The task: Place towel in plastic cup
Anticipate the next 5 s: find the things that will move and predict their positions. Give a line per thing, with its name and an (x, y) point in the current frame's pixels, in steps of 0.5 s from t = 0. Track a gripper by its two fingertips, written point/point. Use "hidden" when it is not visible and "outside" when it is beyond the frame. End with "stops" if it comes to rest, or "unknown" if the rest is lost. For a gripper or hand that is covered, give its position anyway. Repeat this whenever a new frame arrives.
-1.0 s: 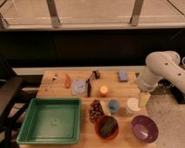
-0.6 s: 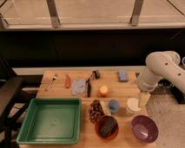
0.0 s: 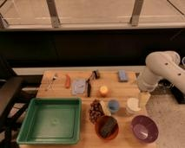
robot's right gripper: (139, 107)/(130, 87) (139, 107)/(130, 87) (139, 107)/(130, 87) (138, 104)/(129, 85) (122, 98)/(111, 79) (100, 97)/(87, 80) (90, 98)/(76, 82) (90, 98)/(76, 82) (87, 94)/(73, 79) (84, 90)/(72, 77) (83, 91)/(71, 79)

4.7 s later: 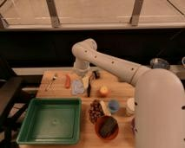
light blue-gray towel: (79, 87) (79, 87) (79, 87) (78, 87) (79, 86) (79, 85) (80, 84) (90, 85) (102, 90) (108, 98) (110, 103)
robot's right gripper: (84, 90)/(72, 77) (82, 92)/(71, 80) (83, 95)/(72, 83) (83, 97)/(74, 85) (82, 99)/(74, 88) (78, 95)/(76, 91) (78, 88)/(78, 87) (89, 85)/(88, 84) (103, 93)/(103, 92) (109, 101)/(108, 98) (111, 111)/(108, 97)

